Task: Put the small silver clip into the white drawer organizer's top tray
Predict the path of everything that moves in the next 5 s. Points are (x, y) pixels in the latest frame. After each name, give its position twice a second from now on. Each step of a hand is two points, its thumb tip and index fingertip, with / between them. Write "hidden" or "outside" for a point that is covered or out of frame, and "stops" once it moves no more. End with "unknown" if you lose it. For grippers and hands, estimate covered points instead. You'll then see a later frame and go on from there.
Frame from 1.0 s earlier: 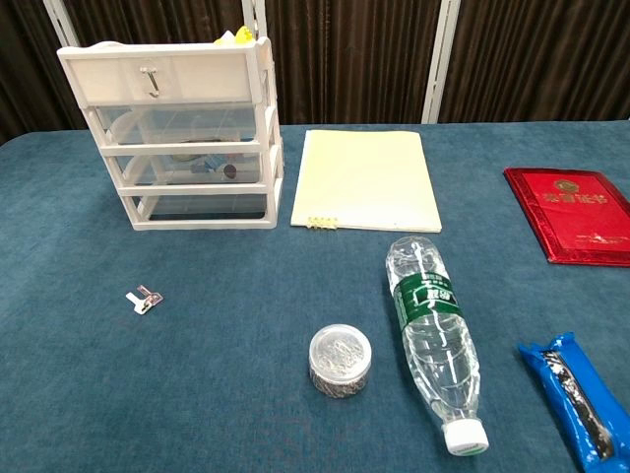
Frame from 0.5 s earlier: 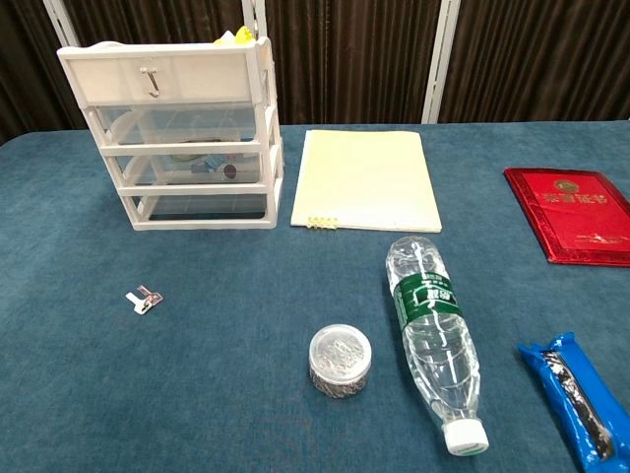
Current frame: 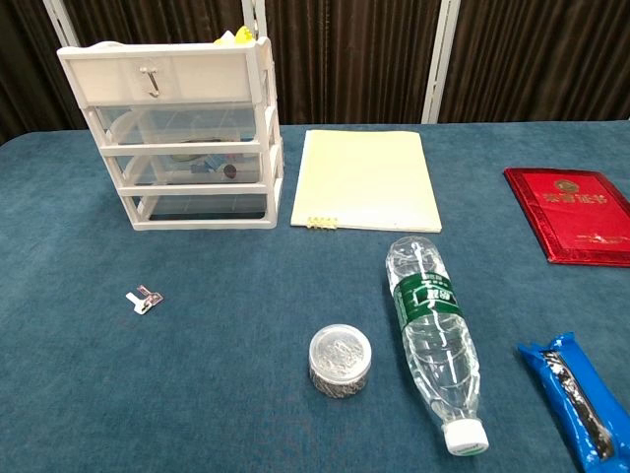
small silver keys on a ring: (145, 300) (145, 300) (145, 300) (145, 300) (145, 300) (145, 300) (145, 300) (146, 300) (145, 287) (144, 203) (161, 122)
left robot hand: outside (94, 275)/(99, 262) (133, 280)/(129, 270) (136, 298)/(131, 289) (142, 306)/(136, 296) (146, 310)/(140, 301) (151, 311)/(146, 301) (153, 308)/(149, 299) (151, 281)/(144, 274) (145, 191)/(140, 184) (159, 102)/(155, 96)

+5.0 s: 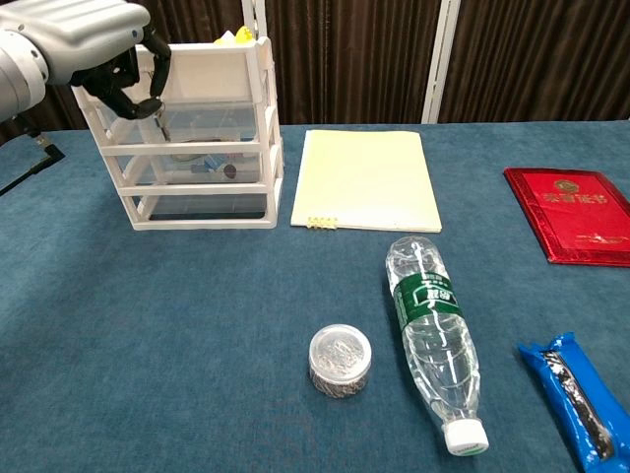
small silver keys on a ring: (161, 122) (182, 100) (159, 103) (159, 105) (165, 106) (162, 107) (159, 105) (154, 104) (152, 105) (159, 117) (159, 117)
left robot hand: (159, 102)/(155, 96) (180, 80)/(176, 72) (159, 84)/(155, 76) (156, 87)/(154, 79) (161, 88)/(159, 80) (159, 90)/(156, 82) (155, 88)/(152, 80) (145, 89)/(143, 81) (140, 92)/(139, 84) (136, 105)/(138, 86) (100, 88)/(114, 41)

